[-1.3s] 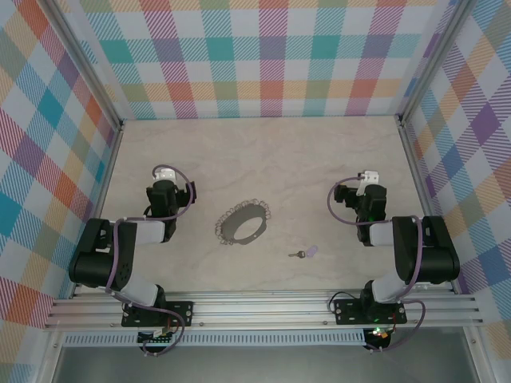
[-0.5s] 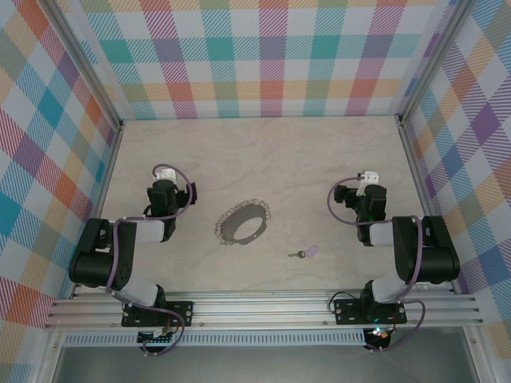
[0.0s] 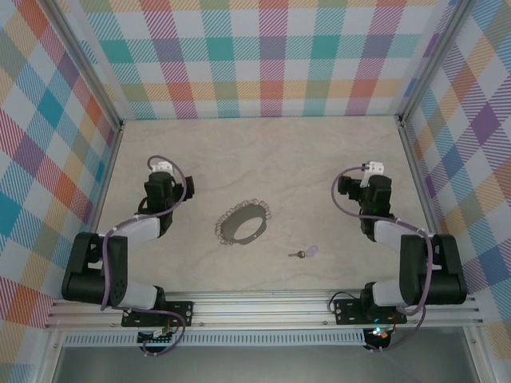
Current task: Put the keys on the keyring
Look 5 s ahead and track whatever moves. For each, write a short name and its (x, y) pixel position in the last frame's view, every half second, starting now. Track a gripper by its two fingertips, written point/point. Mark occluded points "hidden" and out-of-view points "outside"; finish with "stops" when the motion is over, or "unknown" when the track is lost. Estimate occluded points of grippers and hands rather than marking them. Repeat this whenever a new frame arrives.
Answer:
robot's left gripper: (158, 182)/(185, 179) (169, 172)/(193, 164) (198, 204)/(221, 198) (202, 206)/(225, 199) (206, 203)/(229, 197) (207, 201)/(229, 195) (207, 201)/(229, 195) (207, 201)/(229, 195) (211, 204)/(233, 197) (218, 217)/(239, 210) (227, 219)/(247, 212)
robot's right gripper: (346, 175)/(372, 178) (336, 168)/(356, 174) (292, 202)/(305, 208) (276, 214)/(283, 217) (270, 214)/(275, 217) (267, 218)/(272, 221) (265, 214)/(269, 216) (267, 216)/(267, 216) (264, 216)/(272, 221) (268, 213)/(278, 215) (264, 219)/(274, 221)

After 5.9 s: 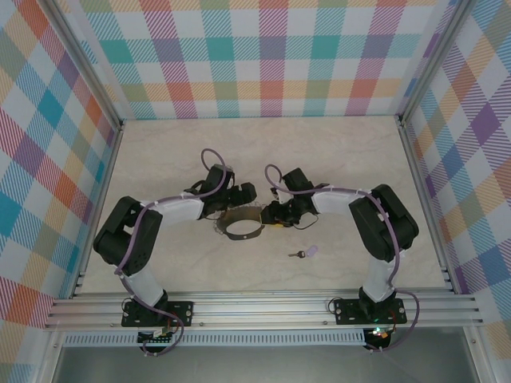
robot's left gripper: (230, 199)/(251, 193) (229, 187)/(250, 181) (224, 197)/(244, 189) stops

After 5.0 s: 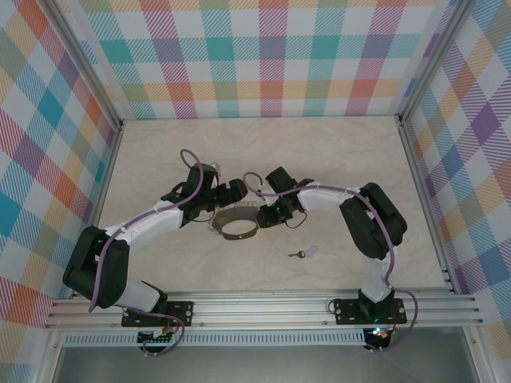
metal plate with keyrings: (235, 221) (235, 220) (255, 212) (261, 197) (263, 185) (264, 181) (266, 183) (267, 181) (267, 178) (268, 178) (270, 175)
robot's left gripper: (223, 198)/(243, 189) (223, 198)/(243, 189) (225, 187)/(246, 180) (239, 165)/(250, 164) (252, 157)/(257, 158) (257, 154)/(261, 154) (259, 151)/(262, 151) (262, 153)/(263, 153) (262, 152)/(264, 153) stops
robot's right gripper: (260, 225)/(263, 224) (262, 224)/(262, 224) (262, 195)/(262, 195) (269, 172)/(269, 172) (267, 160)/(267, 160) (265, 159)/(265, 159) (265, 157)/(265, 157) (266, 154)/(266, 154) (266, 153)/(266, 153) (267, 153)/(267, 153) (284, 143)/(288, 140)

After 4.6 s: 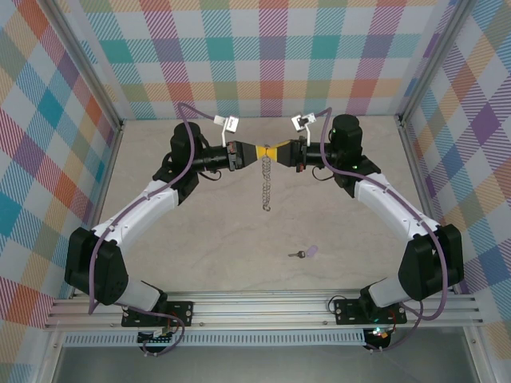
metal plate with keyrings: (267, 180) (271, 174) (271, 175) (269, 180) (271, 181) (271, 178) (274, 181) (271, 175) (271, 162) (272, 151) (274, 150)
robot's left gripper: (265, 151)/(265, 151) (267, 150)/(267, 150) (269, 151)/(269, 151) (269, 154)/(269, 154) (270, 155)/(270, 155) (271, 155)/(271, 155) (272, 155)/(272, 155) (265, 142)/(273, 147) (254, 133)/(264, 131) (257, 122)/(259, 121) (259, 120)/(260, 120)
robot's right gripper: (268, 153)/(268, 152) (289, 141)/(293, 138) (287, 150)/(289, 148) (278, 155)/(279, 154) (278, 155)/(278, 154) (275, 156)/(276, 155) (274, 155)/(275, 155) (275, 151)/(275, 150) (279, 130)/(279, 129) (278, 118)/(278, 118) (277, 120)/(277, 120)

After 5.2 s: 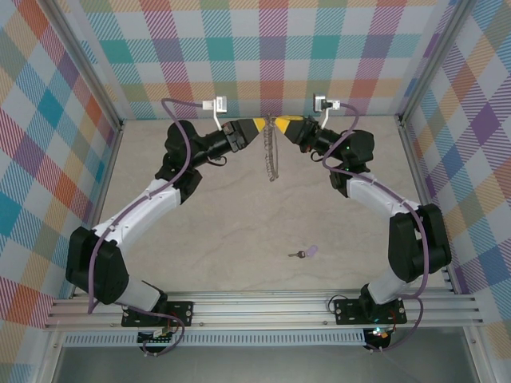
metal plate with keyrings: (271, 149) (271, 156) (272, 150) (275, 155) (279, 158) (281, 166) (281, 172) (278, 178) (277, 180) (278, 174) (281, 163)
robot's left gripper: (263, 122)/(265, 122) (268, 124)/(270, 123) (272, 124)/(273, 124) (273, 125)/(273, 125) (277, 132)/(277, 132) (278, 146)/(278, 146) (279, 148)/(279, 148) (282, 150)/(282, 150) (282, 150)/(282, 150) (281, 150)/(281, 150) (272, 135)/(281, 143)
robot's right gripper: (277, 120)/(277, 120) (277, 122)/(277, 122) (276, 123)/(276, 123) (277, 124)/(277, 122) (291, 128)/(293, 125) (291, 143)/(292, 141) (287, 145)/(288, 143) (284, 146)/(285, 144) (284, 146)/(284, 146) (284, 147)/(284, 147) (286, 139)/(286, 139)

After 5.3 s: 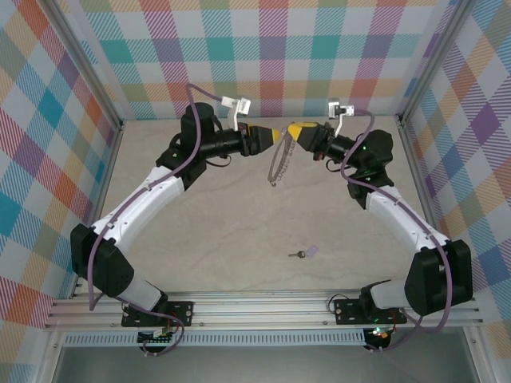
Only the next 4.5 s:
metal plate with keyrings: (282, 156) (282, 150) (282, 150) (282, 150) (282, 150) (283, 151) (285, 155) (282, 164) (282, 172) (282, 184)
robot's left gripper: (270, 132)/(279, 134) (274, 121)/(278, 122) (276, 120)/(280, 120) (280, 123)/(283, 123) (283, 124)/(285, 124) (284, 123)/(284, 123) (285, 126)/(285, 126) (285, 137)/(285, 137) (283, 153)/(283, 153) (285, 154)/(285, 154)
robot's right gripper: (290, 127)/(290, 127) (290, 119)/(290, 119) (290, 117)/(290, 117) (290, 117)/(290, 117) (289, 117)/(289, 117) (289, 118)/(289, 118) (289, 120)/(289, 118) (297, 133)/(300, 131) (297, 149)/(298, 146) (290, 151)/(291, 148)

